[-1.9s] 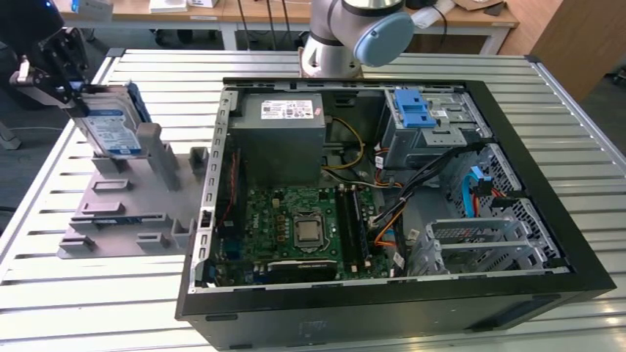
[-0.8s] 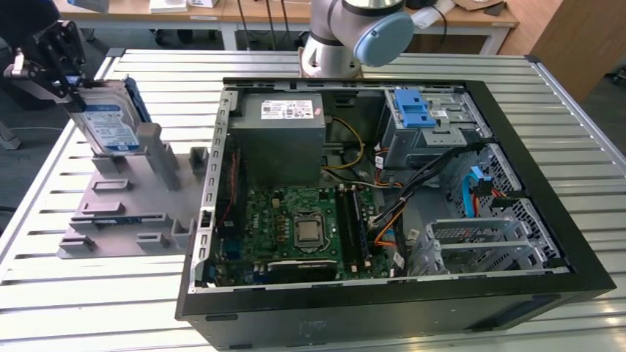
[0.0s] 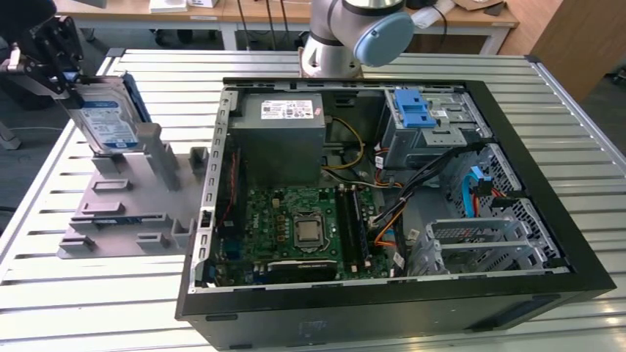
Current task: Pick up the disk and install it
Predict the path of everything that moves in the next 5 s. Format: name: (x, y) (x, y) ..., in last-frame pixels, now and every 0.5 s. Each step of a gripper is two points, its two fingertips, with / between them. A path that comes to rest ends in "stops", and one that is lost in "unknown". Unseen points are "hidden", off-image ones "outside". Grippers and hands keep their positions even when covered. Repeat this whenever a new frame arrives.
hard disk in blue caddy: (111, 115) (109, 113) (108, 111) (107, 110) (105, 107) (104, 105) (103, 103) (102, 101) (101, 99) stops
gripper: (83, 95)/(76, 107) (82, 93)/(75, 105) (81, 91)/(74, 103) (80, 89)/(72, 101) (78, 87)/(71, 98) (77, 85)/(69, 96) (76, 82)/(68, 94) (74, 80)/(67, 92) (73, 78)/(65, 89) (72, 75)/(64, 87) (70, 73)/(62, 85)

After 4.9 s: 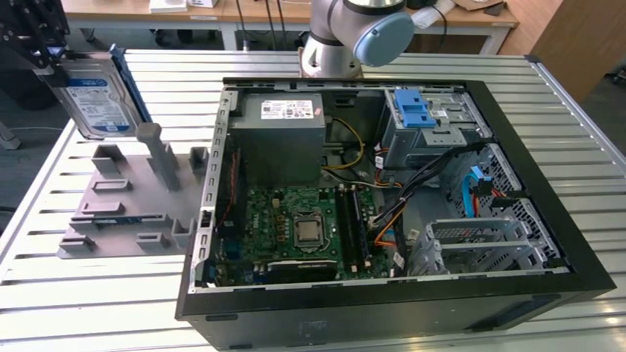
hard disk in blue caddy: (99, 96) (98, 93) (97, 91) (96, 89) (94, 86) (93, 84) (92, 82) (90, 80) (89, 77) (87, 74) (86, 72)
gripper: (70, 74)/(63, 85) (69, 71)/(61, 83) (68, 69)/(60, 81) (66, 67)/(58, 78) (65, 64)/(57, 76) (63, 61)/(55, 73) (62, 59)/(53, 70) (60, 56)/(52, 68) (59, 53)/(50, 65) (57, 50)/(48, 62) (55, 48)/(46, 59)

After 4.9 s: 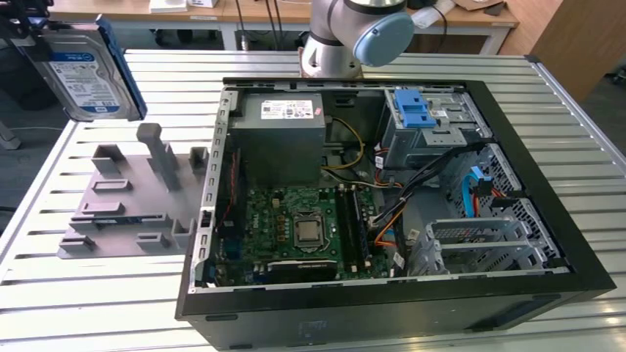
hard disk in blue caddy: (86, 72) (85, 69) (83, 67) (81, 64) (80, 61) (78, 57) (76, 54) (74, 50) (72, 46) (69, 41) (67, 37)
gripper: (56, 48)/(46, 59) (54, 46)/(45, 57) (52, 42)/(42, 53) (50, 38)/(40, 50) (47, 35)/(38, 46) (45, 31)/(35, 42) (42, 26)/(32, 37) (39, 20)/(28, 31) (36, 15)/(25, 25) (32, 9)/(21, 20) (29, 4)/(18, 14)

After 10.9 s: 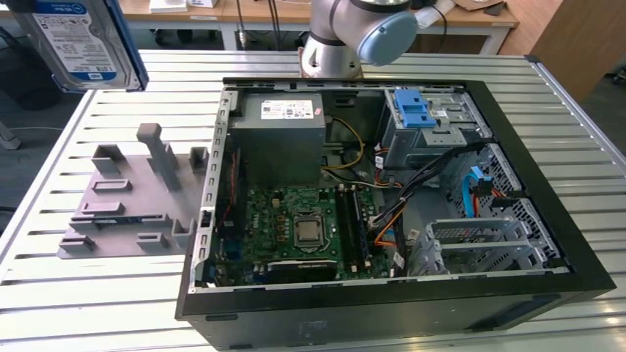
hard disk in blue caddy: (80, 36) (84, 38) (88, 40) (91, 39) (92, 36) (92, 35) (92, 35) (93, 35) (97, 36) (101, 38) (105, 39)
gripper: (42, 0)/(31, 11) (47, 1)/(36, 12) (51, 2)/(40, 13) (54, 3)/(43, 15) outside/(43, 10) outside/(42, 8) outside/(42, 8) outside/(43, 8) outside/(46, 9) outside/(51, 11) (67, 1)/(57, 13)

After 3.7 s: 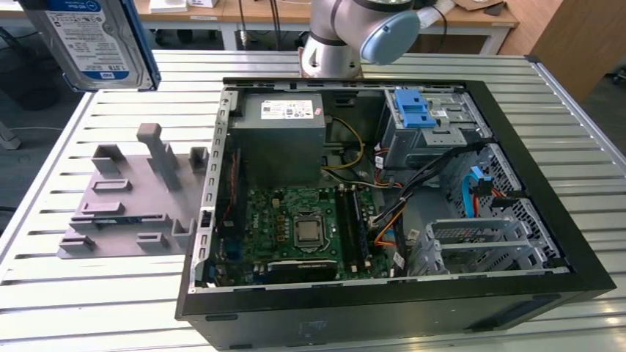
hard disk in blue caddy: (94, 35) (98, 37) (103, 38) (107, 40) (112, 41) (117, 43) (122, 45) (127, 47) (132, 49) (136, 50) (142, 52)
gripper: outside/(44, 8) outside/(48, 10) (64, 0)/(54, 12) (69, 2)/(59, 13) (74, 4)/(64, 15) (79, 5)/(69, 17) (84, 7)/(74, 19) (89, 9)/(79, 21) (95, 10)/(85, 23) (100, 12)/(91, 24) (107, 14)/(98, 26)

